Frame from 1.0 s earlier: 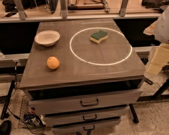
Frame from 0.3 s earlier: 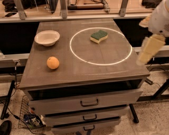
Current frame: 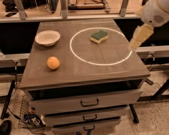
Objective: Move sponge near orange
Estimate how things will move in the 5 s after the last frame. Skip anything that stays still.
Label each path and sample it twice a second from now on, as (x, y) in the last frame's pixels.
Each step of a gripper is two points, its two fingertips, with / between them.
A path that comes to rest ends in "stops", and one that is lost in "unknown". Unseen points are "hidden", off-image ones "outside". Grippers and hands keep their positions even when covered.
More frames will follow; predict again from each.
green and yellow sponge: (99, 37) (99, 37) (99, 37) (99, 37) (99, 37) (99, 37) (96, 37) (90, 38) (85, 39) (79, 43) (74, 47)
robot gripper: (131, 49)/(135, 14) (125, 38)/(133, 6) (118, 38)/(128, 10) (108, 38)/(120, 17) (99, 37)/(110, 24) (93, 38)/(103, 29) (89, 36)/(96, 29) (86, 33)/(89, 28) (83, 30)/(82, 27) (78, 34)/(76, 31) (72, 38)/(70, 35)

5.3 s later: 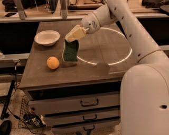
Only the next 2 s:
green and yellow sponge: (71, 50) (72, 52) (73, 54) (74, 56) (74, 56)
robot gripper: (68, 41)/(66, 38) (71, 42)/(68, 37) (75, 44)/(71, 36) (83, 42)/(80, 30) (99, 30)/(104, 14)

